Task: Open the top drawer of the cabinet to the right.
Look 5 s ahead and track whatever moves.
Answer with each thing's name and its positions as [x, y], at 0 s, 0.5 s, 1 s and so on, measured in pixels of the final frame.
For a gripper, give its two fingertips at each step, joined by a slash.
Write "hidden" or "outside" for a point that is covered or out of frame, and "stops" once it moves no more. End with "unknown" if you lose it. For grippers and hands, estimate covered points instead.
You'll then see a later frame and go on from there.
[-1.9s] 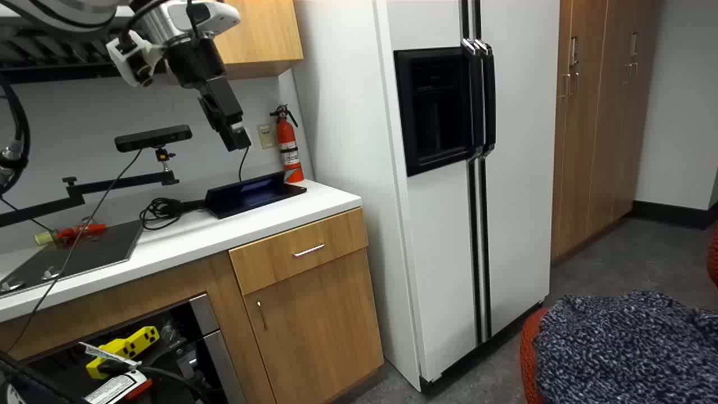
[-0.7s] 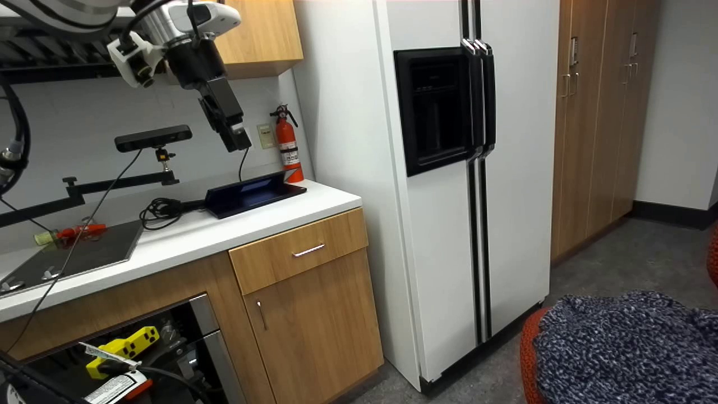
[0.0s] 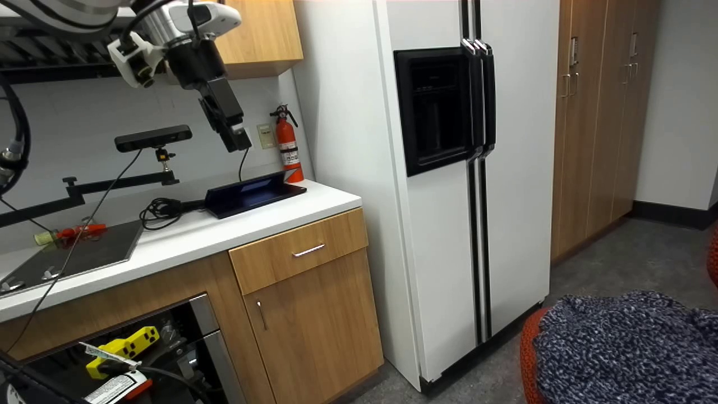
gripper: [246, 146]/[236, 149] [246, 149]/[236, 150] [246, 150]/[235, 151] [242, 153]/[232, 155] [231, 160]/[222, 161] [231, 161]/[222, 161] [236, 159]/[226, 160] [308, 166]/[292, 164] [325, 181]/[307, 174] [325, 183]/[307, 175] [327, 203]/[308, 193]

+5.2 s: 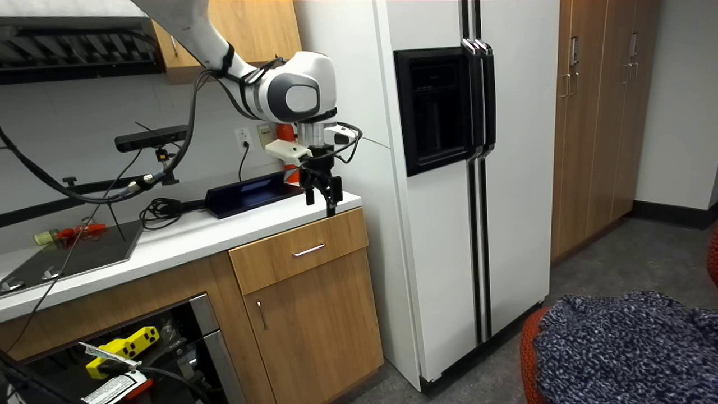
gripper: [331, 215]/[312, 204] [329, 240]/[310, 224] [325, 247]/[306, 229] [324, 249]/[305, 231] [325, 258]/[306, 241] [331, 256]/[312, 240] [329, 259]/[310, 242] [328, 265]/[310, 248] [335, 269]/[317, 253] [347, 273]/[328, 257] [347, 268]/[327, 253]

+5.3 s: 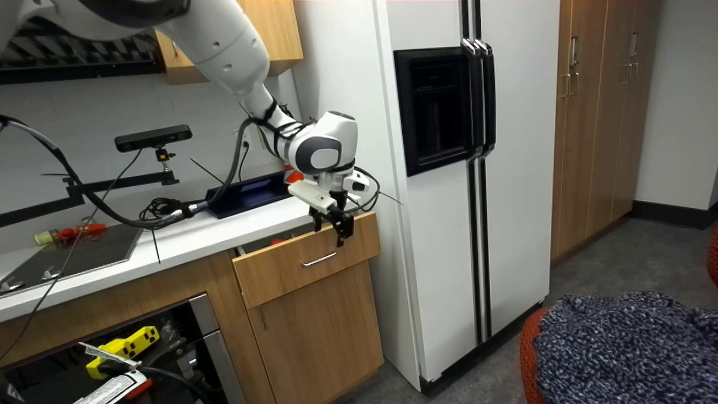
wooden drawer with metal handle: [307, 257] [307, 257] [307, 257] [307, 257] [307, 257] [307, 257] [310, 259] [316, 266] [323, 273] [331, 280] [332, 282]
gripper: [339, 247]/[319, 233] [316, 215]/[294, 204] [313, 233]/[292, 222] [328, 239]/[306, 229] [329, 234]/[307, 225] [329, 243]/[307, 233] [335, 248]/[314, 240] [346, 255]/[324, 249] [341, 271]/[319, 266] [322, 279]/[302, 277] [315, 278]/[294, 279]

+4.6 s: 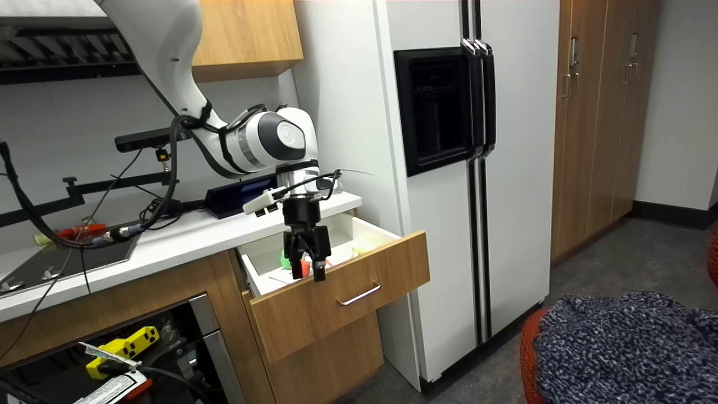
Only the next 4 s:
gripper: [319, 280]/[299, 278] [316, 276]/[295, 277] [327, 266]/[304, 264] [332, 257]/[307, 254] [340, 247]/[313, 245] stops

